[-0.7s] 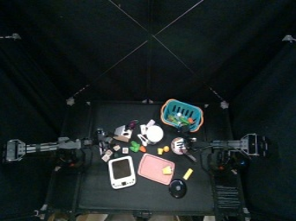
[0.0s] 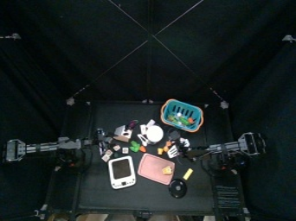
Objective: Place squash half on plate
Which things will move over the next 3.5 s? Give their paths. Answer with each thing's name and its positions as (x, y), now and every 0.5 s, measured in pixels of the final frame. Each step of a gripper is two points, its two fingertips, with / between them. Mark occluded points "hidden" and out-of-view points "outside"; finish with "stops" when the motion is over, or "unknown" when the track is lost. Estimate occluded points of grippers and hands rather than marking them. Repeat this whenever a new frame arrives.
orange squash half: (169, 144) (165, 150) (161, 156) (157, 162) (157, 162) (158, 163) (157, 168) hidden
robot's right gripper: (164, 151)/(168, 147) (158, 159)/(162, 155) (157, 165)/(160, 160) (157, 166)/(160, 161) (157, 165)/(160, 161) (155, 168)/(160, 161) (153, 170)/(158, 163) (150, 173)/(155, 165)

